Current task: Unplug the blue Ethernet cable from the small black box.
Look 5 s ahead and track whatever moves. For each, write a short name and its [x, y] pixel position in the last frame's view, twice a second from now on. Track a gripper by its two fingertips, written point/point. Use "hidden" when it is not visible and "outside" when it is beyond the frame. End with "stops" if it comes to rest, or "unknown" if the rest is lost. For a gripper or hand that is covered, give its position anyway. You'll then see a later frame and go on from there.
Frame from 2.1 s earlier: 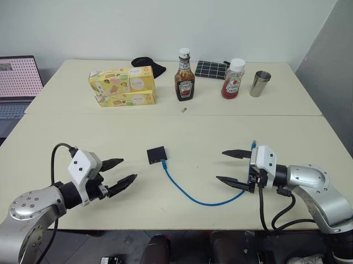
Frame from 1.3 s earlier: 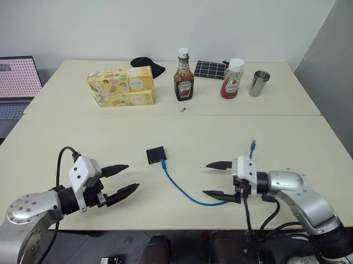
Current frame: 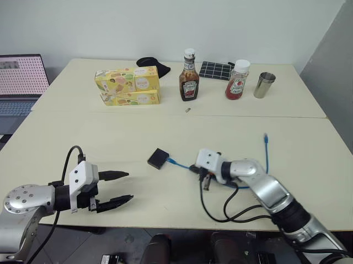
small black box: [158, 158] [197, 156] [192, 156] [191, 155] [180, 156] [166, 158] [164, 156] [168, 164] [170, 168] [170, 170] [171, 171]
blue Ethernet cable: [232, 172] [262, 160] [257, 157] [256, 157] [248, 154] [236, 151] [235, 150] [236, 154] [239, 156] stops
left gripper: [129, 174]/[133, 196] [141, 172]/[146, 194] [149, 166]/[153, 188] [148, 164]/[154, 183] [155, 158]/[162, 170] [165, 154]/[169, 163] [167, 157]/[170, 161] [170, 165]/[173, 170] [173, 169]/[175, 175] stops
right gripper: [190, 166]/[189, 168] [232, 160]/[230, 168] [216, 152]/[209, 163] [206, 155]/[204, 158] [195, 149]/[195, 153] [181, 146]/[183, 151] [181, 143]/[182, 151] [189, 146]/[188, 168] [184, 155]/[180, 171] [182, 160]/[180, 172] [183, 163]/[182, 168]

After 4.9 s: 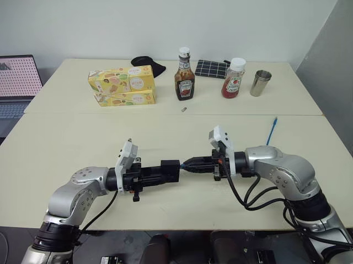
small black box: [170, 171] [171, 172] [175, 174] [173, 174] [172, 174] [173, 174] [173, 174] [172, 175] [173, 177] [174, 177] [175, 177]
left gripper: [173, 171]/[175, 177] [173, 172]/[175, 178] [177, 174]/[179, 180] [175, 174]/[177, 181] [175, 174]/[177, 181] [175, 174]/[177, 180] [175, 174]/[177, 180] [175, 175]/[177, 182] [175, 177]/[177, 184] [176, 177]/[178, 184] [177, 176]/[179, 183]
right gripper: [183, 163]/[181, 168] [184, 163]/[183, 168] [188, 167]/[188, 172] [189, 160]/[187, 172] [185, 161]/[183, 176] [183, 165]/[181, 178] [184, 166]/[183, 176] [186, 168]/[184, 175] [186, 170]/[184, 177] [185, 169]/[183, 178] [185, 167]/[182, 178]

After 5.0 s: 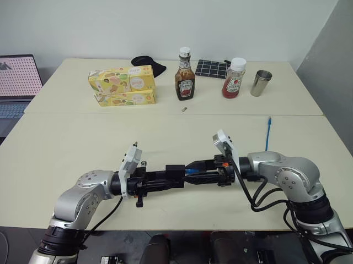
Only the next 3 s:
small black box: [175, 177] [176, 176] [174, 178] [168, 179] [160, 167] [127, 130] [111, 132]
blue Ethernet cable: [239, 162] [240, 162] [242, 163] [248, 161] [263, 149] [258, 148] [264, 150]
left gripper: [177, 176]/[179, 183] [178, 176]/[180, 183] [176, 177]/[178, 185] [170, 178]/[172, 185] [162, 167]/[165, 174] [126, 129]/[132, 134] [110, 130]/[117, 134]
right gripper: [185, 167]/[182, 178] [187, 169]/[185, 176] [192, 170]/[190, 175] [202, 162]/[200, 168] [220, 130]/[217, 134] [213, 124]/[204, 142] [174, 140]/[168, 162]

